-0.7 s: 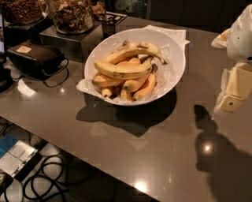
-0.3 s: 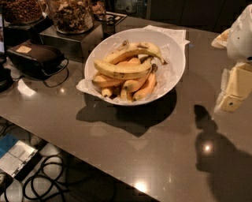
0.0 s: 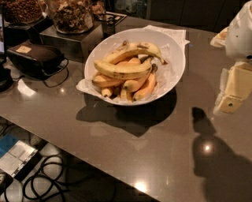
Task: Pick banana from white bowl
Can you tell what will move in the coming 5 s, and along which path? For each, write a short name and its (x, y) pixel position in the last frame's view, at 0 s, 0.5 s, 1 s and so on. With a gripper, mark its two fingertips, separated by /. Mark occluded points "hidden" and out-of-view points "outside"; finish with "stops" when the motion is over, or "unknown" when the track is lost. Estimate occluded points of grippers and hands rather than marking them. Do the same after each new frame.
robot gripper: (220, 114)/(213, 43) (208, 116)/(195, 36) (197, 114)/(183, 28) (173, 103)/(157, 25) (163, 97)/(149, 22) (161, 93)/(149, 21) (156, 86)/(146, 29) (149, 77)/(143, 42) (145, 71)/(139, 48) (141, 72)/(135, 48) (138, 77)/(132, 52)

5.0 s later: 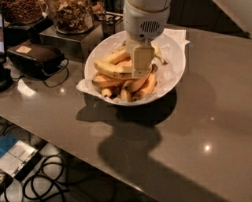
yellow banana with brown spots: (123, 71) (123, 71) (123, 71) (123, 71) (123, 71) (123, 71) (123, 71) (123, 71) (124, 71) (125, 71) (127, 68)
robot gripper: (138, 77)/(132, 52) (137, 79)/(131, 54) (137, 79)/(131, 56) (138, 80)/(132, 57) (140, 80)/(133, 58) (140, 80)/(133, 58) (141, 82)/(134, 61) (142, 83)/(136, 63) (143, 82)/(137, 66) (143, 81)/(138, 67) (143, 78)/(138, 63)

